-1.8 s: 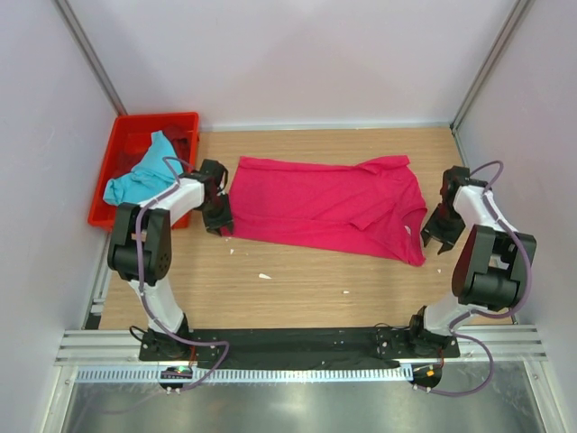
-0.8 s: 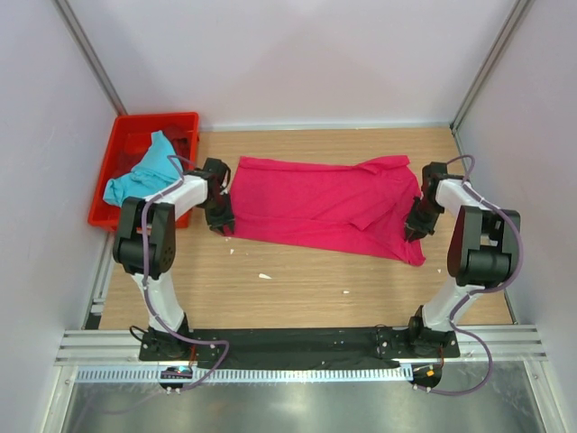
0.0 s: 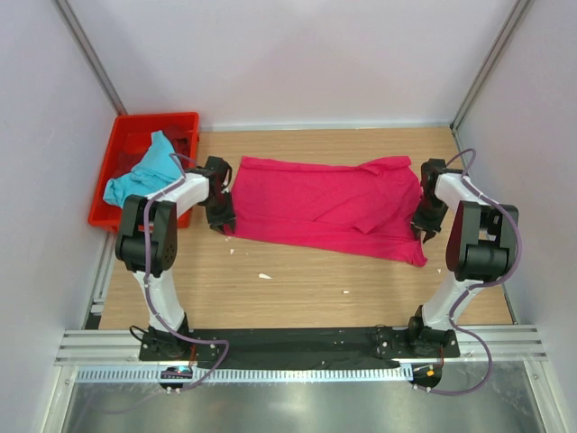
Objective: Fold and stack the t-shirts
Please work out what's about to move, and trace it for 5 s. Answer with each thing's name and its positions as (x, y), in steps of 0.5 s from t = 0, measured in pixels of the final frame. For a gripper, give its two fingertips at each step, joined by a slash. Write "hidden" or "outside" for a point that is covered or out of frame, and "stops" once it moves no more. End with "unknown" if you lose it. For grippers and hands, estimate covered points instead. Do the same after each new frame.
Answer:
robot's left gripper: (225, 232)/(233, 230) (226, 208)/(240, 204) (226, 207)/(241, 204) (228, 213)/(237, 212) (231, 213)/(235, 212) (232, 213)/(234, 212) (231, 211)/(233, 211) (232, 209)/(233, 209) (226, 210)/(236, 208) (227, 211)/(232, 210) (231, 223)/(233, 222)
robot's right gripper: (418, 239)/(424, 241) (396, 210)/(414, 218) (391, 206)/(400, 211) (390, 206)/(400, 211) (396, 208)/(399, 209) (399, 203)/(399, 203) (401, 191)/(401, 191) (404, 193)/(404, 193) stops

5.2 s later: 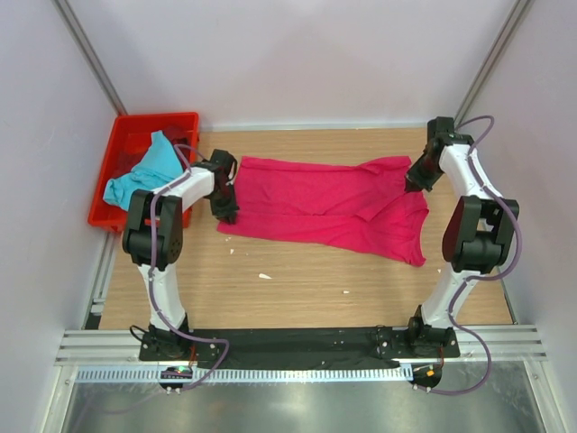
pink t-shirt: (331, 206) (331, 206) (331, 206) (331, 206) (333, 209) (335, 220) (332, 229) stops
robot's left gripper: (231, 222)/(233, 222) (223, 214)/(238, 211) (223, 237)/(238, 234) (219, 233)/(236, 229) (226, 226)/(227, 225) (221, 249)/(221, 249) (201, 265)/(222, 254) (219, 246)/(235, 242) (227, 246)/(235, 244) (260, 242)/(270, 241) (267, 238)/(276, 237)
robot's right gripper: (408, 191)/(408, 191) (411, 201)/(428, 212) (416, 261)/(427, 273) (412, 255)/(424, 269) (421, 266)/(421, 266) (434, 274)/(434, 274) (424, 244)/(444, 256) (393, 230)/(402, 236) (388, 224)/(400, 231) (387, 223)/(396, 228) (382, 224)/(389, 229)

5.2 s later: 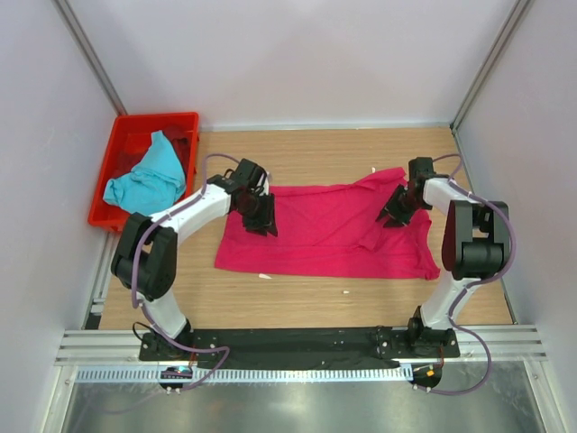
robot's left gripper: (268, 234)/(277, 234) (266, 231)/(277, 231) (273, 232)/(282, 232) (261, 230)/(272, 229) (224, 232)/(239, 231) (218, 238)/(234, 238) (221, 240)/(233, 240) (225, 242)/(230, 242) (226, 241)/(227, 241) (225, 240)/(225, 240) (224, 234)/(224, 234)
robot's right gripper: (377, 220)/(383, 225) (370, 183)/(382, 195) (372, 243)/(372, 243) (353, 228)/(354, 229) (375, 218)/(392, 225) (409, 241)/(425, 248) (404, 240)/(419, 247) (403, 235)/(414, 239) (413, 236)/(413, 236) (421, 229)/(421, 229) (421, 230)/(421, 230)

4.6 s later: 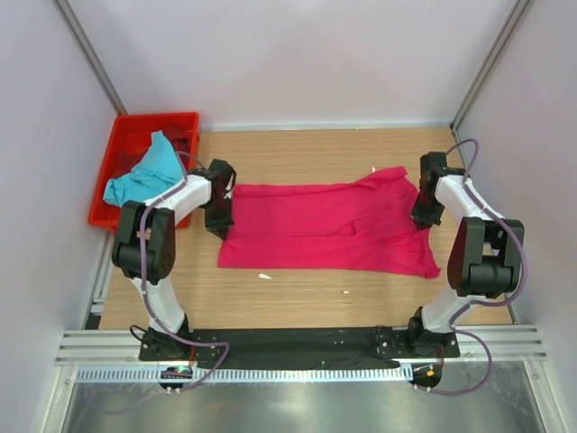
robot's left gripper: (225, 238)/(225, 238) (225, 228)/(225, 228) (220, 225)/(228, 224) (234, 252)/(235, 252) (215, 257)/(229, 252) (236, 211)/(245, 207) (240, 213)/(248, 210) (236, 216)/(248, 211) (232, 214)/(247, 208) (230, 206)/(243, 202) (230, 207)/(243, 204)
robot's right gripper: (421, 229)/(421, 229) (419, 231)/(419, 231) (416, 228)/(430, 233) (414, 256)/(418, 258) (416, 244)/(431, 253) (401, 179)/(411, 188) (397, 177)/(402, 181) (395, 172)/(398, 174) (394, 172)/(394, 172) (400, 181)/(400, 181) (397, 192)/(401, 195)

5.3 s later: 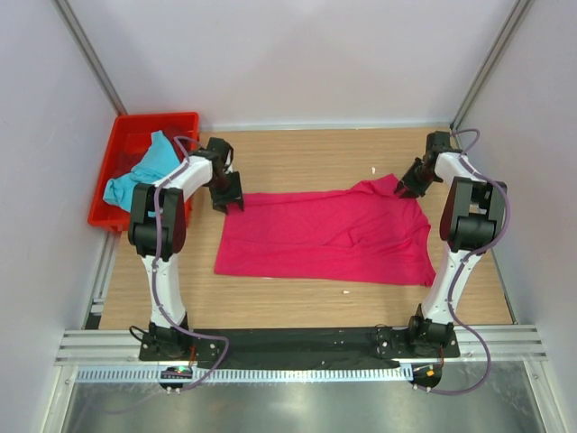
robot's left gripper: (229, 212)/(242, 209) (229, 214)/(242, 211) (228, 214)/(243, 210) (226, 205)/(242, 201) (229, 202)/(239, 200) (230, 205)/(238, 202) (229, 205)/(239, 202) (230, 200)/(238, 198) stops

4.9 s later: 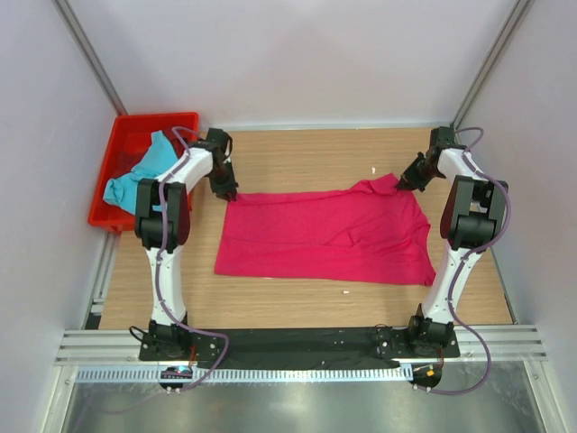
pink t-shirt: (330, 235) (330, 234) (329, 235) (330, 240) (329, 243) (329, 245) stops
robot's left gripper: (231, 200)/(235, 199) (233, 189)/(233, 189) (231, 199)/(231, 199) (227, 204)/(227, 204) (226, 217)/(226, 217) (224, 220)/(224, 220) (223, 230)/(223, 230) (220, 232)/(224, 231) (215, 227)/(227, 224) (216, 220)/(227, 217) (220, 218)/(231, 215)
robot's right gripper: (397, 188)/(397, 188) (411, 164)/(411, 164) (421, 182)/(421, 182) (425, 212)/(425, 212) (430, 232)/(430, 232) (429, 242)/(429, 242) (428, 249)/(428, 249) (428, 253)/(428, 253) (422, 272)/(422, 272) (413, 277)/(413, 277) (403, 279)/(403, 279)

